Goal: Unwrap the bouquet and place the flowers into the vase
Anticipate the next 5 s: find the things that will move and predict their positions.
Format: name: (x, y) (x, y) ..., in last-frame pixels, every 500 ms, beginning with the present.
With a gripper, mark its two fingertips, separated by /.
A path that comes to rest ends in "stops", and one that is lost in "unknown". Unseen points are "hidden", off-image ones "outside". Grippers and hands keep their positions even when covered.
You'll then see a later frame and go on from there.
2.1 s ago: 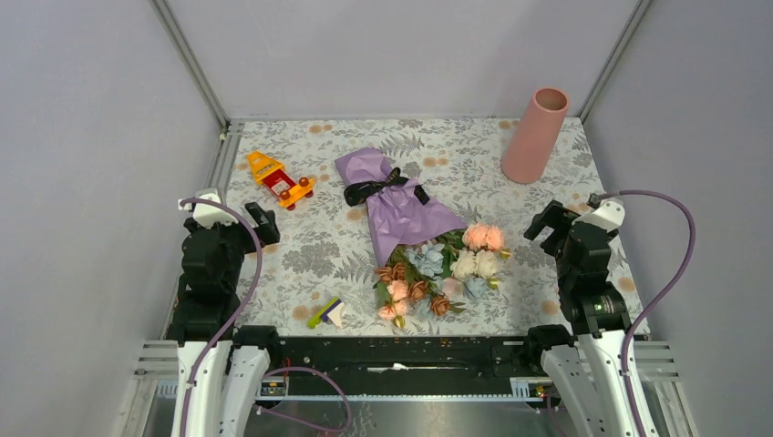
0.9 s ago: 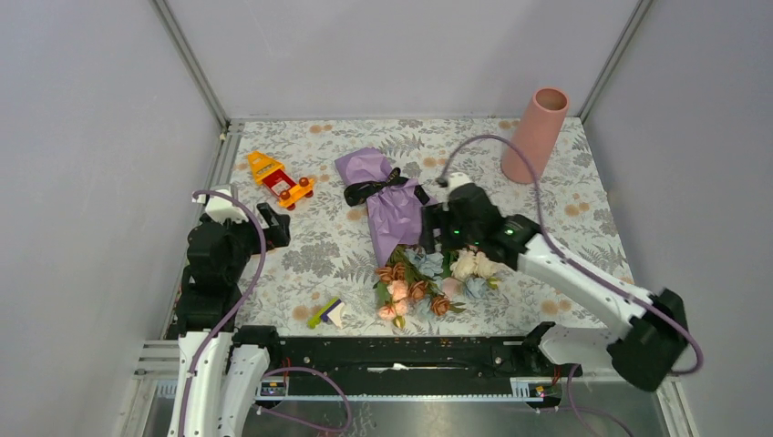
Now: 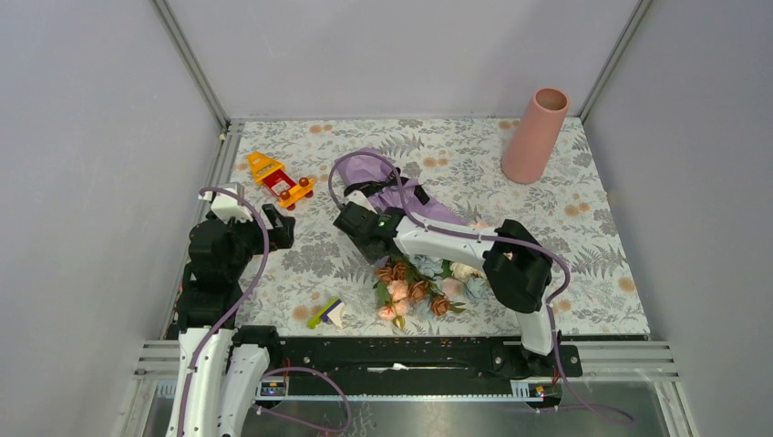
flower bouquet in purple paper: (418, 239) (421, 239) (459, 238) (460, 238) (460, 238) (460, 238) (460, 238) (461, 239) (462, 248) (461, 267) (459, 275)
black ribbon: (380, 187) (385, 187) (420, 185) (420, 185) hidden hidden hidden hidden hidden hidden (396, 251)
robot's right gripper: (376, 252)/(390, 241) (395, 251)/(401, 245) (436, 245)/(443, 241) (405, 217)/(429, 206) (382, 187)/(409, 179) (370, 187)/(393, 176) (386, 190)/(396, 183) (392, 187)/(392, 187) (384, 212)/(384, 212) (378, 248)/(378, 248) (373, 264)/(387, 249)

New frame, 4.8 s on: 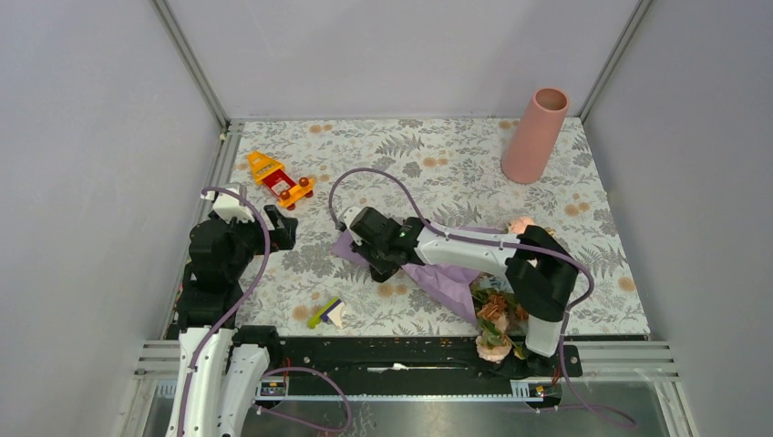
flower bouquet in purple paper: (459, 275) (459, 275) (459, 275) (459, 275) (458, 274) (452, 266) (444, 247) (438, 237) (435, 233) stops
black ribbon: (396, 251) (396, 251) (396, 251) (396, 251) (395, 250) (391, 245) (387, 238) (378, 236) stops
robot's left gripper: (260, 221)/(296, 218) (260, 221)/(296, 219) (261, 223)/(296, 221) (261, 223)/(296, 221) (261, 223)/(296, 221) (261, 223)/(297, 221) (264, 223)/(299, 221) (268, 221)/(303, 220) (283, 225)/(311, 215) (297, 225)/(319, 209) (309, 235)/(333, 221)
robot's right gripper: (375, 264)/(379, 259) (416, 248)/(439, 240) (480, 227)/(501, 233) (482, 231)/(500, 238) (487, 234)/(494, 237) (481, 228)/(481, 228) (463, 198)/(463, 198) (442, 189)/(447, 190) (457, 212)/(484, 218) (441, 270)/(464, 275) (434, 268)/(457, 272)

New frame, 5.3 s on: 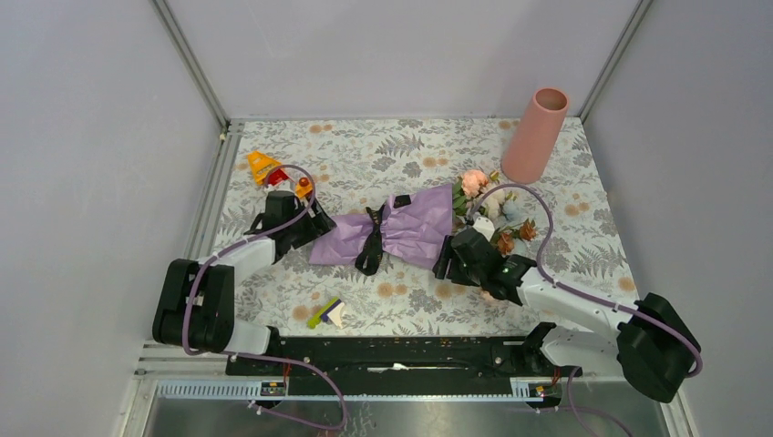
flower bouquet in purple paper: (432, 231) (435, 229) (418, 208) (413, 203) (413, 203) (413, 203) (413, 203) (410, 202) stops
black ribbon: (376, 237) (380, 241) (376, 233) (376, 232) (376, 232) (377, 233) (379, 235) (394, 239) (405, 243) stops
robot's left gripper: (314, 235)/(334, 224) (323, 246)/(337, 240) (334, 262)/(347, 257) (326, 270)/(351, 261) (311, 239)/(343, 232) (325, 231)/(354, 224) (334, 249)/(363, 244) (360, 262)/(388, 259) (395, 282)/(423, 285) (378, 264)/(408, 267) (343, 233)/(373, 230)
robot's right gripper: (434, 268)/(455, 272) (444, 263)/(463, 266) (428, 229)/(446, 230) (423, 219)/(444, 218) (433, 234)/(461, 239) (425, 230)/(449, 240) (421, 214)/(442, 224) (416, 201)/(435, 206) (410, 205)/(428, 208) (417, 201)/(443, 201) (436, 229)/(458, 228)

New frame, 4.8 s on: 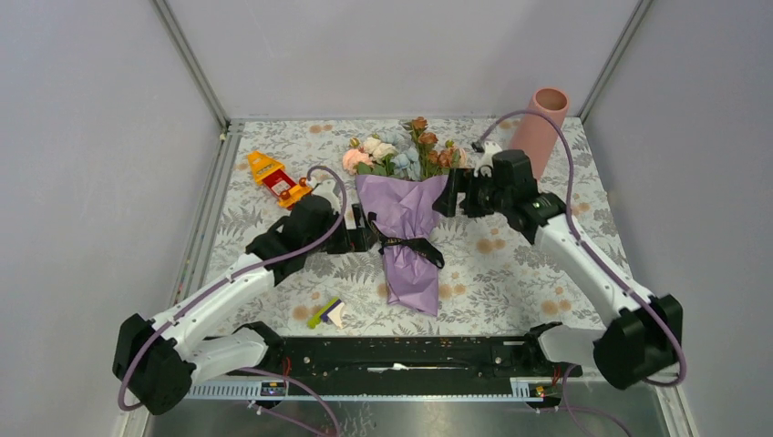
robot's left gripper: (346, 240)/(378, 238) (354, 241)/(380, 240) (379, 247)/(395, 250) (385, 253)/(390, 255) (384, 254)/(388, 255) (364, 247)/(379, 249) (376, 253)/(386, 254) (387, 255)/(388, 255) (388, 265)/(393, 266) (361, 251)/(382, 250) (366, 253)/(380, 252)
robot's right gripper: (434, 206)/(459, 205) (443, 263)/(465, 264) (444, 267)/(463, 271) (444, 269)/(463, 273) (445, 271)/(464, 274) stops

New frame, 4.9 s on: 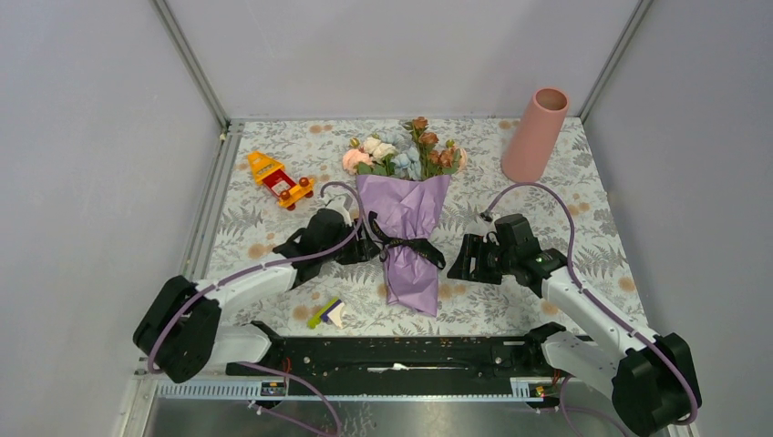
robot's left gripper: (365, 252)/(379, 250) (373, 253)/(386, 251) (383, 258)/(384, 258) (390, 262)/(391, 262) (380, 262)/(384, 261) (349, 260)/(375, 257) (359, 262)/(385, 265) (362, 252)/(386, 253) (356, 244)/(380, 244) (346, 241)/(370, 240) (343, 247)/(367, 246)
robot's right gripper: (448, 275)/(467, 277) (448, 276)/(467, 279) (448, 276)/(468, 279) (448, 275)/(468, 278) (449, 278)/(469, 281) (449, 277)/(469, 280) (440, 268)/(460, 273) (435, 260)/(448, 266) (436, 262)/(438, 263) (436, 249)/(437, 249) (400, 247)/(403, 246)

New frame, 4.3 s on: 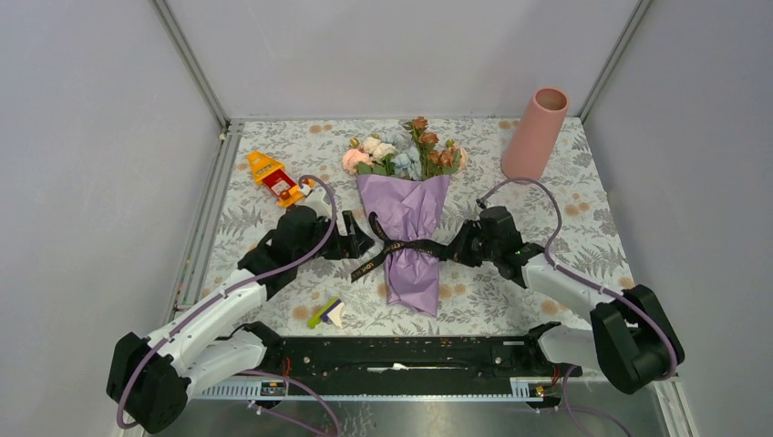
robot's left gripper: (349, 241)/(373, 241) (344, 242)/(368, 242) (343, 249)/(367, 248) (349, 248)/(371, 249) (388, 266)/(408, 270) (379, 250)/(399, 251) (368, 249)/(389, 249) (356, 255)/(379, 256) (355, 265)/(376, 266) (360, 260)/(381, 266) (364, 252)/(386, 263)
robot's right gripper: (441, 253)/(442, 254) (419, 244)/(421, 244) (387, 259)/(392, 258) (391, 252)/(409, 248) (429, 265)/(449, 264) (431, 268)/(441, 268) (435, 268)/(435, 268) (441, 269)/(441, 269) stops

